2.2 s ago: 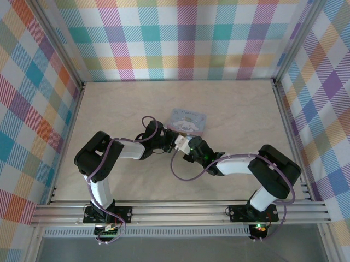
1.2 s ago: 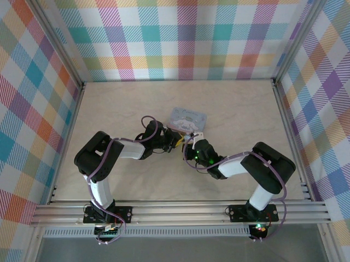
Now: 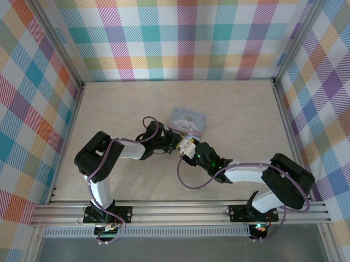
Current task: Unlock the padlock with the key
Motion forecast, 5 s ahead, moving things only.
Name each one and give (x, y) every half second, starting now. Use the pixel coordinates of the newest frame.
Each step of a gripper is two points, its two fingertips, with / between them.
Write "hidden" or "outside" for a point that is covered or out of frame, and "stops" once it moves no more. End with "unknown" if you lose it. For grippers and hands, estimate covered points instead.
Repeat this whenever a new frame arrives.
robot's left gripper: (183, 141)/(184, 140) (183, 141)/(184, 140) (183, 141)/(184, 140) (183, 141)/(184, 140) (183, 141)/(184, 140) (183, 141)/(183, 140) (183, 141)/(184, 140) (174, 139)/(179, 131) (160, 138)/(167, 130) (157, 132)/(165, 124) (156, 125)/(166, 120)
robot's right gripper: (182, 151)/(188, 142) (183, 153)/(186, 144) (184, 149)/(187, 142) (184, 147)/(186, 143) (183, 145)/(184, 143) (184, 143)/(184, 143) (185, 144)/(185, 144) (188, 146)/(189, 146) (190, 147)/(191, 147) (191, 150)/(195, 151) (195, 144)/(203, 146)

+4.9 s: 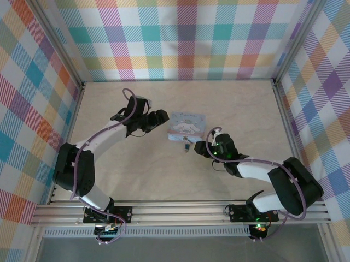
small teal padlock: (187, 146) (187, 146) (187, 145) (187, 145) (187, 145) (187, 145) (187, 144) (187, 144) (188, 144) (189, 142) (193, 140)
small silver key: (186, 151) (186, 151) (186, 150) (185, 149) (185, 148) (185, 148) (184, 148) (184, 148) (185, 148) (187, 146) (191, 144)
robot's left gripper: (157, 125)/(167, 118) (158, 127)/(168, 122) (165, 130)/(173, 124) (167, 134)/(173, 130) (166, 135)/(173, 130) (167, 135)/(173, 130) (167, 135)/(173, 131) (167, 135)/(173, 131) (166, 135)/(173, 131) (166, 137)/(173, 132) (163, 138)/(172, 133)
robot's right gripper: (195, 145)/(202, 147) (193, 146)/(202, 149) (188, 140)/(197, 143) (191, 132)/(198, 135) (188, 137)/(195, 139) (185, 139)/(191, 140) (187, 140)/(189, 141) (188, 141)/(189, 141) (190, 141)/(190, 141) (193, 138)/(193, 138) (197, 137)/(197, 137)

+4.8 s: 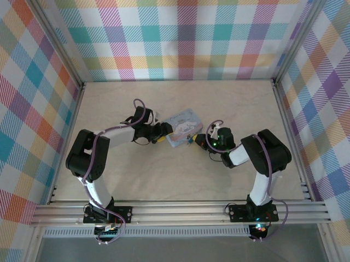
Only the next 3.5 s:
small teal padlock: (190, 140) (197, 140) (203, 151) (209, 162) (211, 166) stops
small silver key: (188, 144) (195, 144) (201, 155) (207, 167) (209, 171) stops
robot's left gripper: (165, 138)/(173, 133) (157, 130)/(168, 124) (140, 128)/(154, 122) (136, 130)/(150, 124) (117, 123)/(136, 117) (95, 133)/(114, 125) (105, 133)/(125, 130) (111, 131)/(129, 129)
robot's right gripper: (194, 137)/(195, 137) (201, 137)/(201, 137) (212, 157)/(212, 157) (212, 162)/(213, 163) (213, 140)/(223, 143) (231, 129)/(250, 133) (230, 128)/(248, 128) (232, 126)/(250, 126)

